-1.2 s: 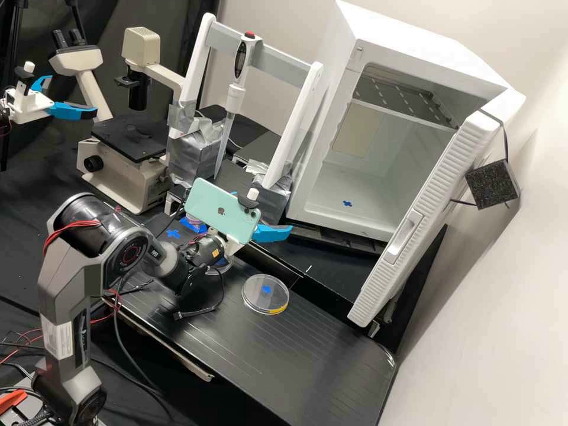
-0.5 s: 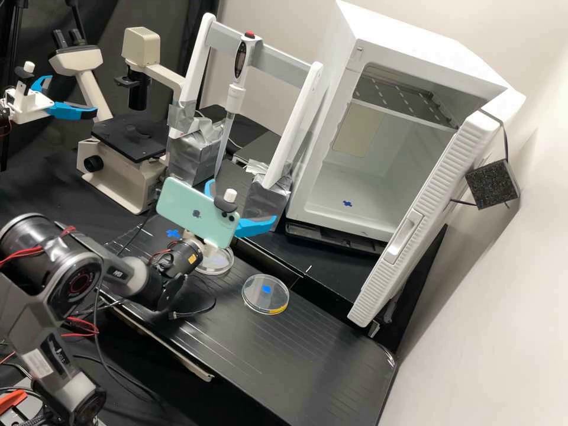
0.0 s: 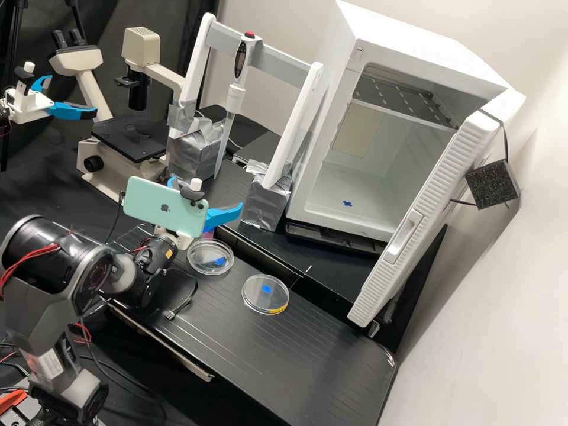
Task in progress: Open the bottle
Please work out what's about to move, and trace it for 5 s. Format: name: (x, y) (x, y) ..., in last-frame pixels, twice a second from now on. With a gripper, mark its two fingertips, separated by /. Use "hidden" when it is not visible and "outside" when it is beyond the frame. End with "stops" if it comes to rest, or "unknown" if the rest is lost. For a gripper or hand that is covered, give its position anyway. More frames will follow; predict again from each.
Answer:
bottle cap: (195, 211) (195, 211) (195, 211) (195, 211) (195, 211) (195, 211) (195, 211) (195, 210) (198, 199) (191, 205) (181, 215)
robot's right gripper: (244, 207)/(175, 179) (210, 194)/(201, 190) (210, 195)/(201, 192) (211, 195)/(201, 192) (211, 197)/(202, 194) (211, 197)/(202, 194) (210, 197)/(201, 194) (210, 197)/(201, 194) (212, 186)/(203, 183) (212, 194)/(202, 190) (192, 203)/(182, 200)

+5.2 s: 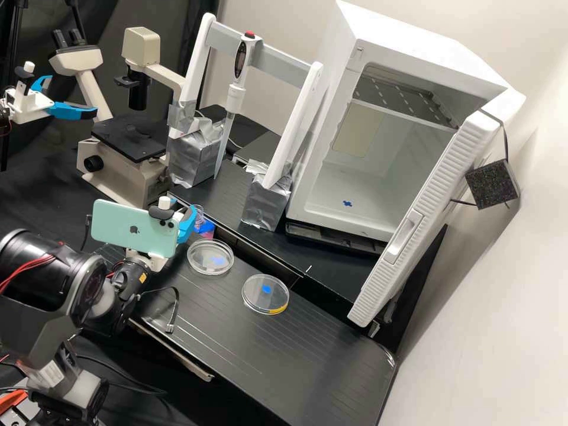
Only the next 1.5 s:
robot's right gripper: (190, 207)/(180, 204) (216, 225)/(143, 203) (216, 225)/(143, 204) (223, 205)/(145, 180)

